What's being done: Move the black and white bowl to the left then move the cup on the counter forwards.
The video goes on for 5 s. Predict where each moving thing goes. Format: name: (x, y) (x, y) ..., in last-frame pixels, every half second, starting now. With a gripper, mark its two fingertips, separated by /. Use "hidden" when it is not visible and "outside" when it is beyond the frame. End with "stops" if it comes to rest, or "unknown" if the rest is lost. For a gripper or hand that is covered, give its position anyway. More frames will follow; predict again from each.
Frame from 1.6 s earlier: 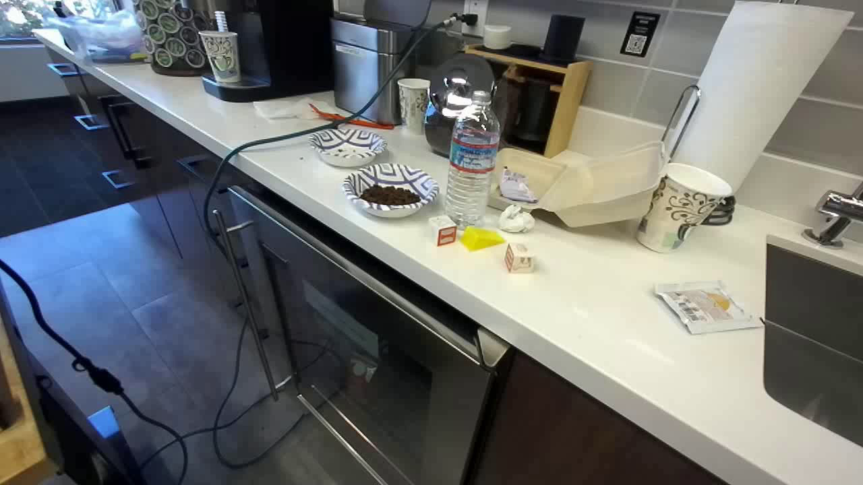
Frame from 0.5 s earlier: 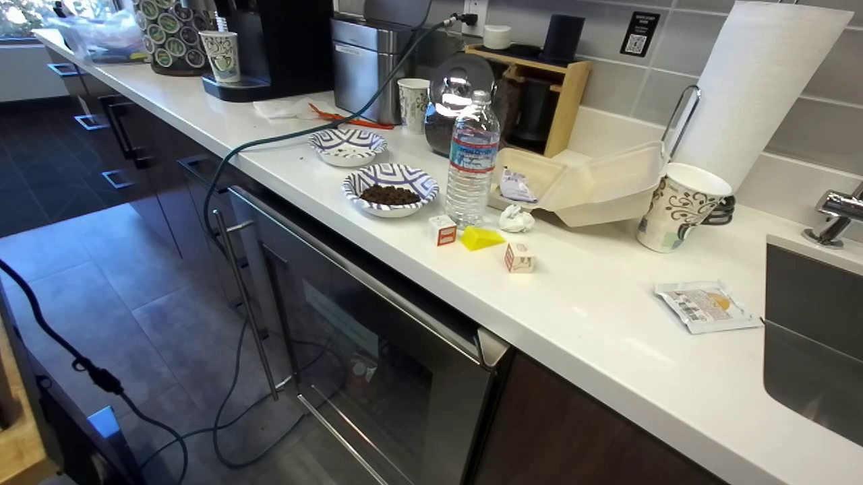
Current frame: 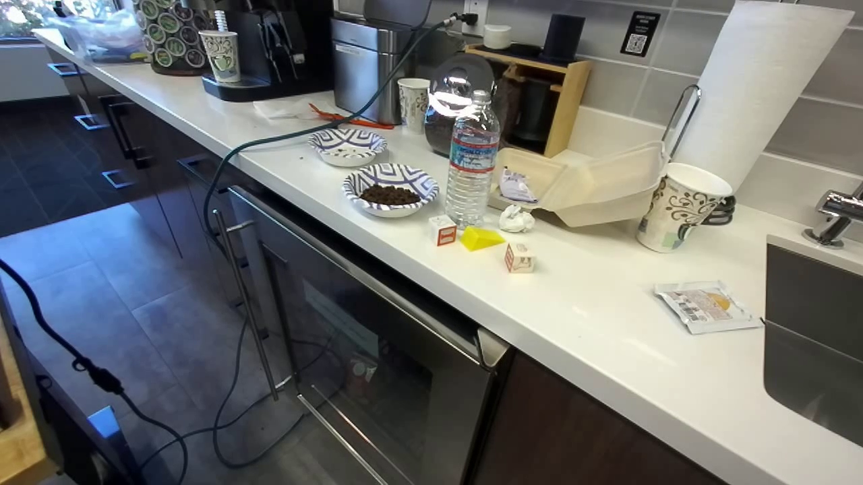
black and white patterned bowl: (348, 145) (348, 145) (347, 144) (343, 132) (339, 121) (328, 107) (287, 85) (273, 82) (278, 84) (285, 86) (290, 94)
black robot gripper: (275, 78)/(305, 74) (303, 101)/(325, 96) (327, 120)/(342, 115) (324, 110)/(335, 106) (320, 100)/(328, 97) (308, 87)/(313, 86) (262, 66)/(268, 65) (243, 65)/(249, 64) (245, 71)/(251, 69) (243, 70)/(256, 66) (232, 70)/(260, 60)

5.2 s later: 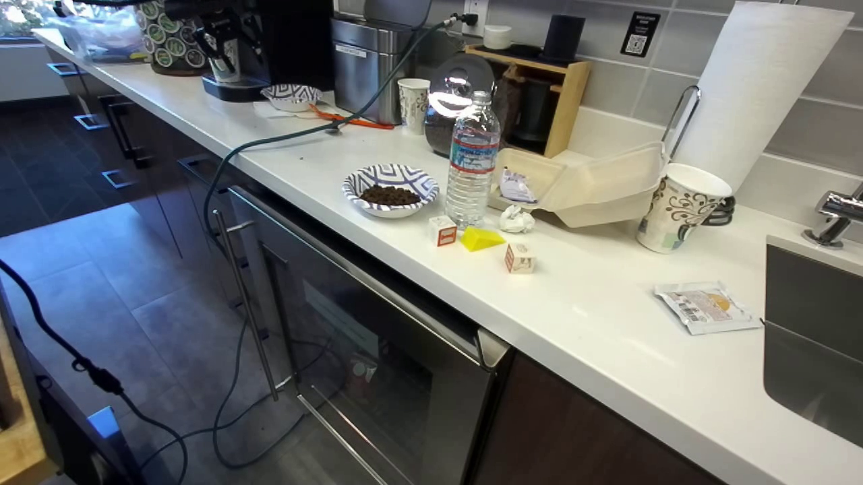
black robot gripper: (228, 70)/(262, 58) (228, 58)/(266, 44) (225, 53)/(267, 40) (246, 37)/(293, 27) (258, 32)/(308, 23) (290, 27)/(345, 22) (355, 35)/(400, 14) (363, 52)/(401, 28) (366, 68)/(399, 47) (382, 85)/(409, 64) (392, 86)/(409, 73)

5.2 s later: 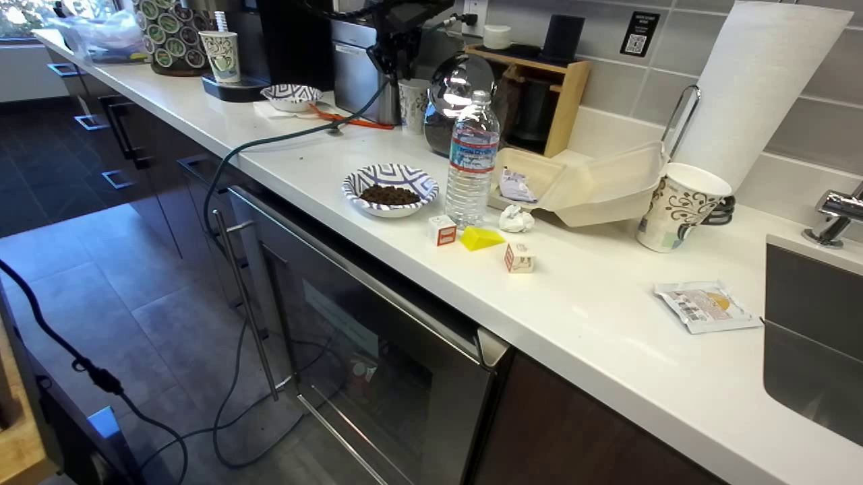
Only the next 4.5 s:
patterned paper cup: (414, 105) (414, 105) (413, 102) (399, 88) (377, 90) (349, 99) (326, 106) (321, 101) (320, 108) (325, 120)
black robot gripper: (395, 86)/(409, 77) (400, 87)/(404, 85) (399, 84)/(403, 81) (383, 67)/(387, 65) (357, 68)/(361, 66) (325, 78)/(330, 75) (299, 84)/(304, 82) (293, 79)/(298, 76) (293, 87)/(299, 84) (299, 100)/(306, 96)

